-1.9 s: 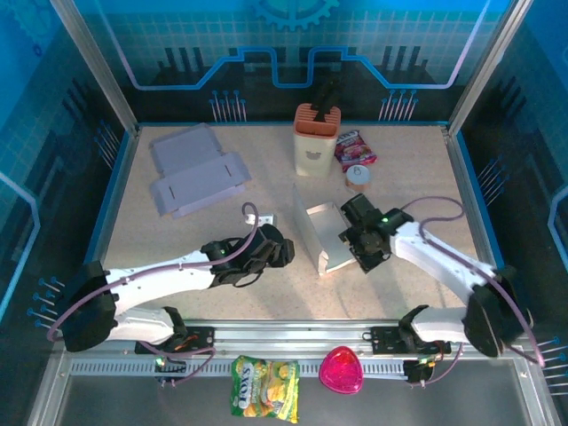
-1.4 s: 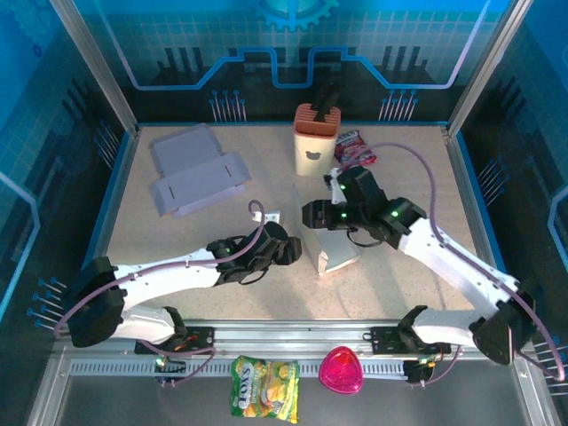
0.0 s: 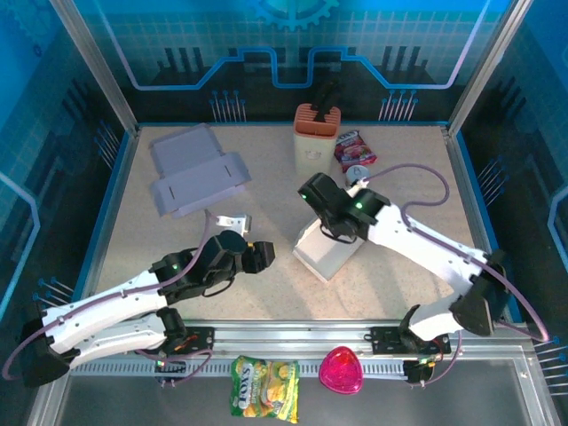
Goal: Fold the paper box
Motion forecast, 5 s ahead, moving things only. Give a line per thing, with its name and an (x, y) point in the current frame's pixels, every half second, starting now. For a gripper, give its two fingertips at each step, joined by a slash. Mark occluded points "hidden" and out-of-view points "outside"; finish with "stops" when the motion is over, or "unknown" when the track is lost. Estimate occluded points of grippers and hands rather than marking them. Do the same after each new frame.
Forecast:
white paper box: (328, 244) (335, 248) (335, 248) (335, 248) (335, 248) (323, 241) (303, 230) (300, 228) (299, 227) (296, 225) (290, 223)
robot's left gripper: (254, 247)/(272, 247) (257, 253)/(275, 256) (273, 256)/(291, 263) (289, 244)/(303, 250) (295, 245)/(297, 246) (286, 236)/(286, 236) (257, 223)/(257, 223) (256, 224)/(256, 224) (256, 224)/(256, 224) (255, 218)/(255, 219) (254, 207)/(254, 207)
robot's right gripper: (329, 207)/(330, 208) (331, 208)/(335, 217) (348, 178)/(359, 190) (357, 187)/(371, 192) (354, 193)/(368, 197) (353, 200)/(367, 202) (346, 204)/(359, 203) (327, 205)/(341, 196) (323, 193)/(330, 187) (325, 192)/(325, 191) (325, 198)/(325, 198)

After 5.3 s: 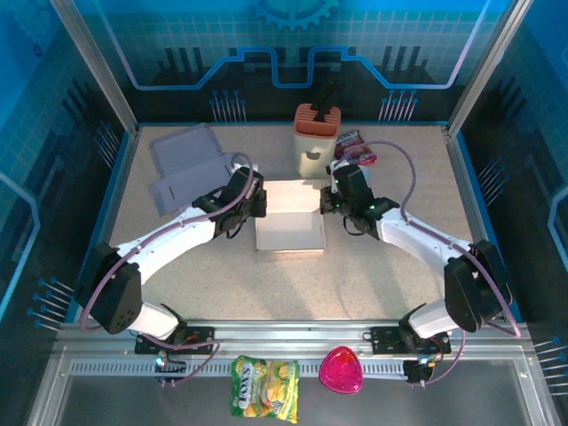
white paper box: (290, 217) (291, 220) (292, 220) (292, 218) (296, 223) (305, 236) (309, 243) stops
robot's left gripper: (257, 199)/(257, 199) (259, 207)/(260, 207) (260, 207)/(260, 207) (261, 207)/(261, 207) (265, 214)/(265, 214) (271, 225)/(271, 225) (272, 237)/(272, 237) (272, 241)/(272, 241) (271, 245)/(271, 245) (271, 246)/(271, 246) (262, 254)/(275, 255)
robot's right gripper: (325, 193)/(325, 193) (323, 201)/(324, 201) (323, 199)/(323, 199) (323, 199)/(324, 199) (321, 211)/(329, 210) (318, 232)/(338, 236) (322, 241)/(335, 252) (340, 243)/(354, 257) (336, 247)/(348, 257) (335, 246)/(342, 252) (333, 249)/(341, 255)

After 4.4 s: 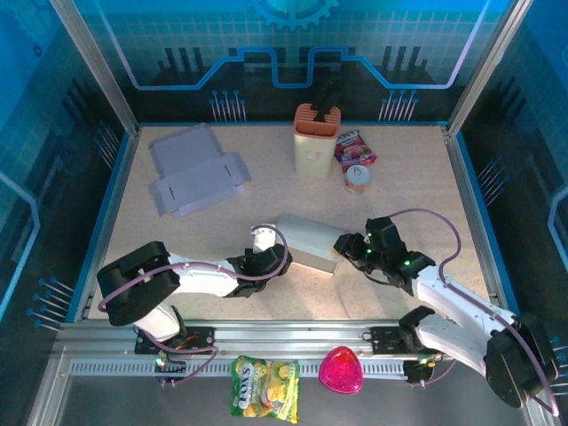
white paper box: (310, 244) (309, 243) (309, 241) (307, 240) (304, 238) (301, 238) (300, 240) (299, 241) (299, 239) (297, 234) (299, 230)
robot's left gripper: (271, 245)/(271, 245) (262, 254)/(275, 254) (255, 255)/(274, 255) (241, 228)/(260, 225) (260, 228)/(274, 227) (264, 228)/(271, 227) (262, 234)/(268, 233) (264, 236)/(267, 235) (265, 236)/(266, 235) (262, 234)/(262, 234) (260, 234)/(262, 234)
robot's right gripper: (336, 245)/(344, 251) (334, 248)/(342, 254) (334, 249)/(342, 256) (334, 252)/(344, 257) (329, 248)/(337, 251) (327, 247)/(336, 250) (328, 245)/(341, 249) (322, 240)/(336, 245) (321, 239)/(336, 245) (318, 239)/(332, 245) (314, 228)/(319, 233)

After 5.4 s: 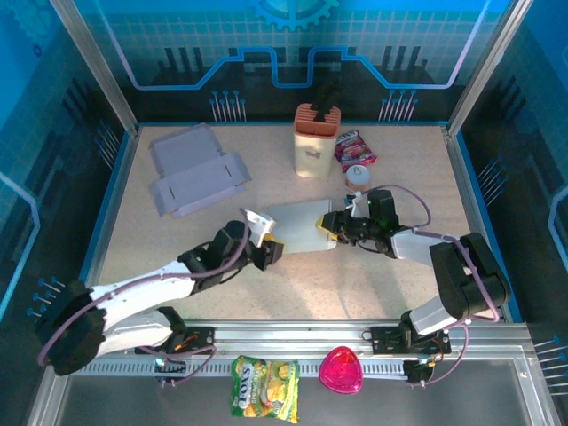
white paper box: (300, 227) (309, 226) (311, 227) (312, 229) (309, 233) (294, 243) (291, 247) stops
robot's left gripper: (272, 238)/(282, 243) (279, 241)/(286, 255) (287, 234)/(292, 249) (288, 236)/(290, 244) (286, 241)/(290, 248) (276, 256)/(279, 261) (275, 256)/(278, 261) (274, 253)/(280, 261) (276, 250)/(283, 259) (281, 249)/(286, 257) (282, 252)/(285, 257)
robot's right gripper: (318, 224)/(321, 229) (329, 222)/(332, 228) (330, 225)/(333, 231) (331, 223)/(335, 234) (350, 211)/(355, 225) (334, 242)/(345, 252) (315, 239)/(327, 250) (309, 235)/(319, 246) (310, 236)/(317, 244) (310, 236)/(316, 243) (321, 231)/(332, 237)

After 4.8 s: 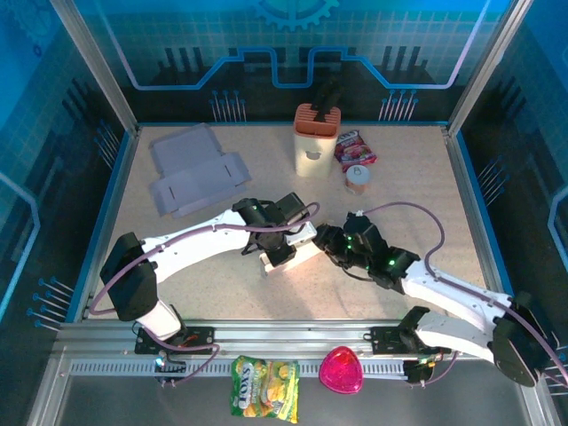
robot's left gripper: (283, 250)/(286, 256) (280, 255)/(282, 262) stops
robot's right gripper: (313, 235)/(322, 244) (339, 228)/(351, 229) (326, 238)/(338, 234) (323, 239)/(332, 235) (324, 238)/(331, 235) (324, 239)/(332, 235) (324, 241)/(331, 238) stops

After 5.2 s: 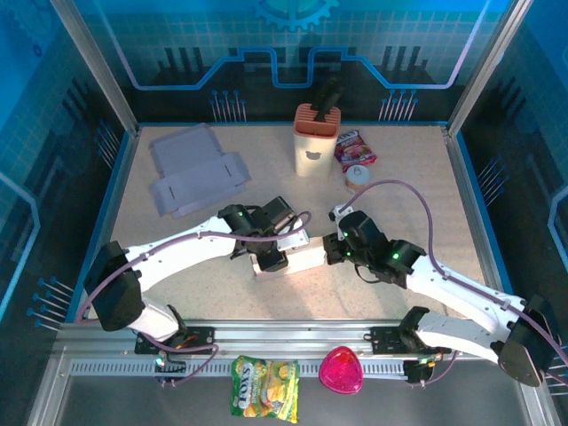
robot's left gripper: (276, 250)/(280, 263) (268, 234)/(280, 251) (233, 251)/(246, 256) (238, 251)/(249, 255) (244, 251)/(251, 253) (246, 251)/(251, 253) (248, 251)/(249, 251) stops

